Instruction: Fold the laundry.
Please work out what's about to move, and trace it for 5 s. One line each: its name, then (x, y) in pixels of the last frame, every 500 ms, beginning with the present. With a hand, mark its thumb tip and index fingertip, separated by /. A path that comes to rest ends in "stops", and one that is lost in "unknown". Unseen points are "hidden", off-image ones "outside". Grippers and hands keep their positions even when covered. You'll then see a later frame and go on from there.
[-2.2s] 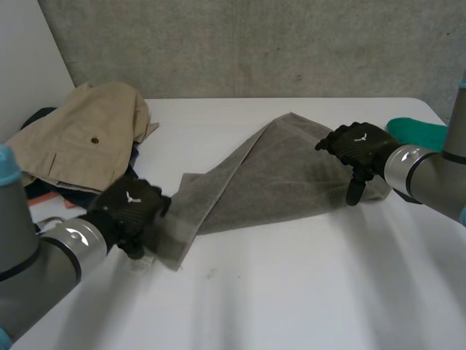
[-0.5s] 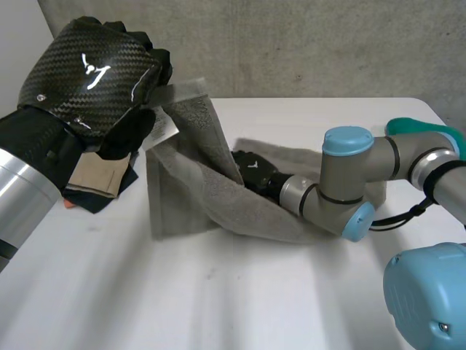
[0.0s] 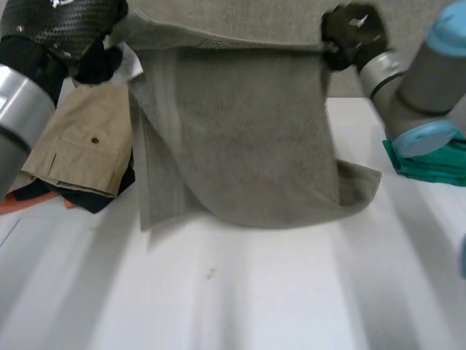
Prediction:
gray towel: (239, 131) (261, 176) (270, 191) (265, 195) (258, 199) (257, 197) (260, 196) (268, 176) (180, 125) (165, 107) (232, 124)
left robot hand: (116, 58)/(119, 31) (133, 141)/(139, 124) (130, 156)/(136, 138) (119, 173)/(126, 155) (108, 197)/(116, 179) (107, 174)/(114, 156) (105, 185)/(112, 166) (116, 101)/(123, 85) (92, 24)/(99, 14) outside outside
right robot hand: (329, 60)/(325, 44) (321, 201)/(294, 154) (366, 227)/(334, 177) (389, 241)/(355, 196) (402, 263)/(364, 223) (366, 247)/(342, 209) (378, 223)/(362, 200) (399, 146)/(381, 130) (376, 100)/(363, 47) (284, 150)/(263, 101) (332, 150)/(315, 117)

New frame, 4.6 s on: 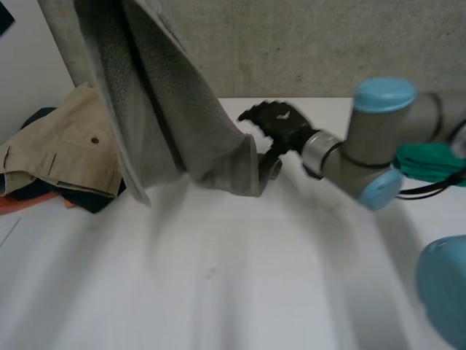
gray towel: (167, 106) (248, 128) (276, 145) (268, 159) (261, 172) (263, 178) (264, 181) (257, 179) (248, 143) (252, 58) (248, 45)
left robot hand: outside (57, 93)/(58, 71) (69, 102)/(71, 82) (90, 117)/(91, 99) (111, 132)/(111, 117) (105, 130)/(107, 113) (102, 128)/(104, 111) (98, 129)/(100, 112) (90, 132)/(92, 114) outside (89, 66)/(90, 46)
right robot hand: (263, 165)/(239, 119) (350, 147)/(335, 116) (374, 153)/(361, 130) (356, 176)/(342, 156) (339, 199)/(323, 181) (354, 217)/(345, 195) (358, 219)/(353, 198) (361, 203)/(355, 188) (380, 199)/(371, 185) outside (398, 98)/(390, 83)

